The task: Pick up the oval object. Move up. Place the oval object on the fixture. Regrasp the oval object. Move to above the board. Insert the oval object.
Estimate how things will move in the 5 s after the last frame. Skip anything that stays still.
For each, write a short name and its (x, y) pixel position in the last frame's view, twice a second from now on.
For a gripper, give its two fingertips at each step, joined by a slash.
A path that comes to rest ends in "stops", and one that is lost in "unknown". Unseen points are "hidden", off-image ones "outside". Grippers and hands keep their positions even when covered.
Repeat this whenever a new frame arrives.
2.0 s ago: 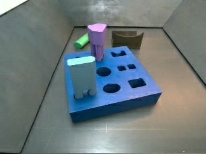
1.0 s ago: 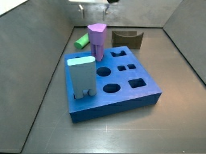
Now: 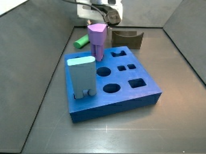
green oval peg: (86, 40) (86, 40) (87, 40) (87, 40) (87, 38) (87, 35) (87, 26) (86, 16) (85, 3) (96, 11) (109, 16)
gripper: (108, 35)/(92, 32) (105, 38)/(90, 35) (96, 37)/(90, 36) (97, 38)/(90, 36) (97, 37)/(90, 36) (97, 34)/(90, 32) (97, 25)/(90, 24) (97, 15)/(90, 14) (97, 2)/(89, 1) (104, 10)/(95, 10) (114, 14)/(105, 15)

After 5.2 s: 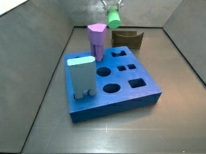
green oval peg: (114, 17) (120, 10) (126, 3) (129, 4) (130, 10) (129, 25) (128, 32) (128, 33) stops
gripper: (118, 14)/(109, 15) (128, 3)/(118, 4) (132, 2)/(123, 2) (133, 2)/(124, 2) (131, 20)/(123, 19) (131, 32)/(123, 32) (135, 37)/(119, 37) (139, 27)/(120, 27) (140, 14)/(120, 14) (130, 15)/(110, 14) (119, 15)/(99, 14)

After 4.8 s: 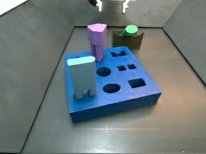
blue board with holes: (108, 80) (108, 80) (108, 80) (108, 80) (108, 80) (104, 77) (101, 69) (101, 66) stops
purple three-pronged peg: (97, 41) (97, 41) (97, 41) (97, 41) (96, 41) (90, 40) (85, 34) stops
light blue two-pronged peg: (83, 77) (83, 77) (83, 77) (83, 77) (83, 77) (82, 74) (90, 66) (97, 62) (99, 60) stops
gripper: (123, 15)/(103, 14) (113, 23)/(93, 20) (110, 35)/(91, 29) (109, 37)/(94, 27) (108, 36)/(98, 22) (105, 36)/(100, 18) (103, 37)/(103, 16) (100, 37)/(103, 16) (101, 37)/(102, 16) (108, 37)/(108, 16) (116, 37)/(116, 16)

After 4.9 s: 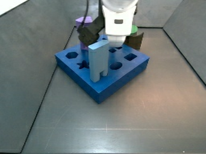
green oval peg: (128, 33) hidden (128, 33) (133, 24) (142, 8) (146, 0) stops
gripper: (114, 37)/(115, 16) (121, 37)/(121, 16) (126, 37)/(127, 16) (131, 30)/(131, 20) (147, 7)/outside outside stops

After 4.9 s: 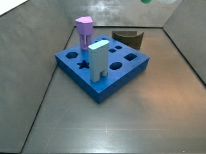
green oval peg: (146, 0) (146, 0) (146, 0) (146, 0) (117, 0) (83, 0) (80, 0) (88, 1) (93, 1) (102, 1) (115, 9)

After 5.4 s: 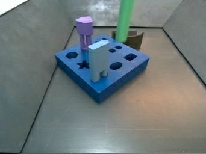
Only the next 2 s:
green oval peg: (125, 16) (127, 26) (123, 35) (120, 41) (122, 47)
gripper: outside (141, 9)/(126, 7) (133, 25)/(119, 21) (129, 31)/(115, 27) (131, 38)/(118, 33)

